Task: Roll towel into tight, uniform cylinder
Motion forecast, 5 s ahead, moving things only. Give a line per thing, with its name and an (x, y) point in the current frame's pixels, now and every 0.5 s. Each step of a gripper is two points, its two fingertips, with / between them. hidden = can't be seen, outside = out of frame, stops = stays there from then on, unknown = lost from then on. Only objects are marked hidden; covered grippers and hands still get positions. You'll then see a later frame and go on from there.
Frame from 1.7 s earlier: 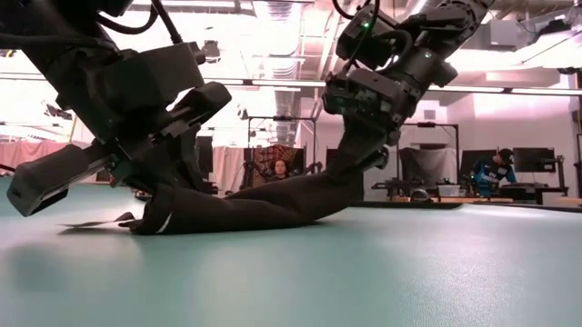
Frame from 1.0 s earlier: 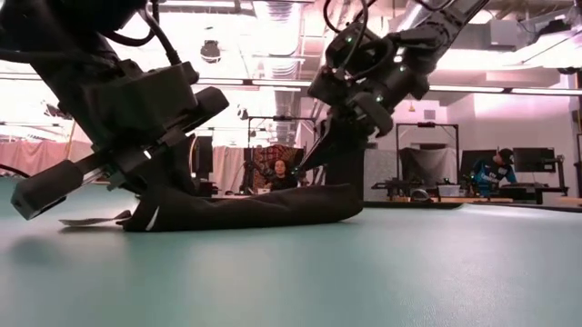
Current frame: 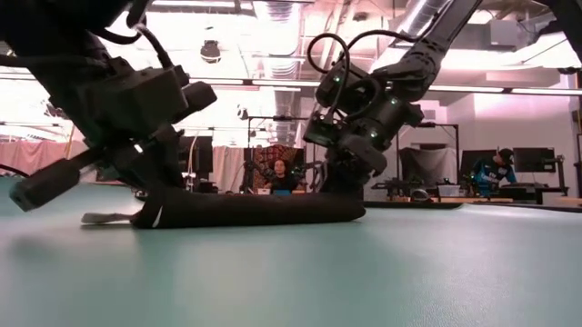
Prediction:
robot's left gripper: (189, 204)/(189, 204) (170, 192)/(170, 192) (181, 112)/(180, 111) (190, 183)/(178, 178) (185, 195)/(178, 190) (174, 192)/(174, 192) (164, 206)/(164, 206) (159, 212)/(159, 212) (163, 217)/(163, 217) (160, 225)/(160, 225) (159, 226)/(159, 226)
robot's right gripper: (311, 222)/(309, 221) (316, 229)/(316, 229) (316, 231)/(316, 230) (316, 231)/(316, 231) (316, 231)/(316, 231) (320, 234)/(320, 234) (326, 238)/(326, 237) (333, 242)/(332, 241) (334, 236)/(333, 234) (322, 160)/(324, 161) (300, 195)/(302, 195)

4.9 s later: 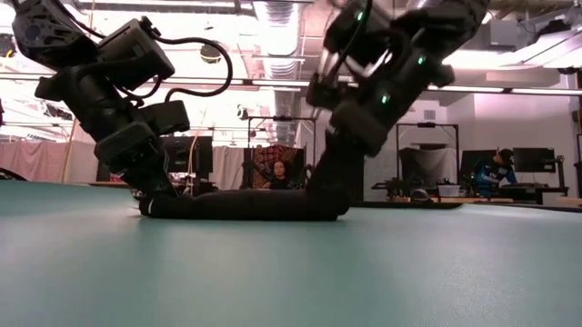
black rolled towel: (246, 204) (234, 206) (222, 207) (209, 208) (208, 208) (206, 206) (206, 207) (209, 209) (210, 210) (206, 210) (200, 210)
robot's left gripper: (159, 226)/(159, 226) (159, 225)/(159, 225) (180, 141)/(180, 141) (137, 187)/(137, 187) (124, 201)/(123, 202) (138, 139)/(138, 139) (190, 157)/(190, 157) (171, 216)/(171, 216) (162, 226)/(162, 226) (157, 226)/(157, 226) (156, 212)/(156, 212)
robot's right gripper: (300, 184)/(301, 184) (307, 211)/(310, 211) (306, 246)/(309, 246) (297, 241)/(301, 242) (297, 241)/(300, 242) (297, 241)/(301, 242) (292, 237)/(296, 238) (281, 216)/(285, 217) (270, 172)/(273, 172) (287, 221)/(287, 221) (299, 230)/(300, 230)

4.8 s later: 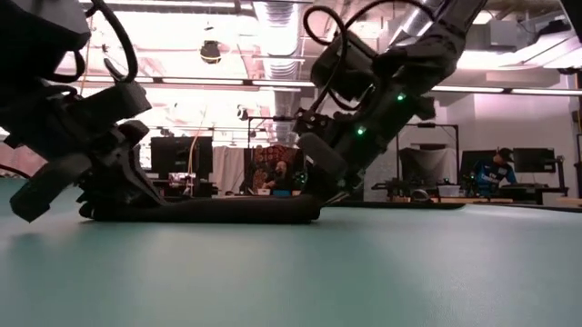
robot's left gripper: (158, 213)/(158, 213) (159, 210)/(159, 210) (161, 208)/(161, 208) (160, 212)/(160, 212) (161, 211)/(161, 211) (166, 205)/(166, 205) (178, 192)/(178, 192) (158, 170)/(158, 170) (163, 91)/(163, 91) (143, 33)/(143, 33) (124, 36)/(124, 36)
robot's right gripper: (296, 232)/(297, 232) (296, 157)/(298, 158) (252, 171)/(253, 171) (271, 218)/(273, 218) (241, 150)/(242, 151) (241, 225)/(243, 225) (246, 235)/(247, 236) (239, 221)/(241, 221) (236, 129)/(239, 131) outside (417, 6)/(416, 8)

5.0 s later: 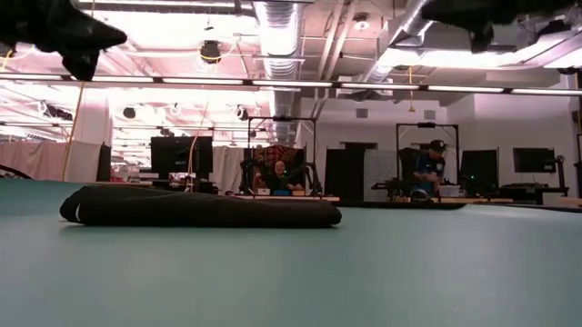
robot's left gripper: (124, 36)/(124, 36) (129, 86)/(129, 86) (129, 89)/(129, 89) (113, 54)/(113, 54) (124, 45)/(124, 45) (128, 37)/(128, 37) (131, 68)/(131, 68) (129, 89)/(129, 89) (118, 61)/(118, 61) (122, 60)/(122, 60) (123, 65)/(123, 65)
robot's right gripper: (417, 6)/(416, 8) (451, 49)/(450, 51) (449, 93)/(449, 95) (462, 28)/(460, 31) (449, 16)/(447, 18) outside (462, 47)/(461, 49) (463, 70)/(462, 72) stops

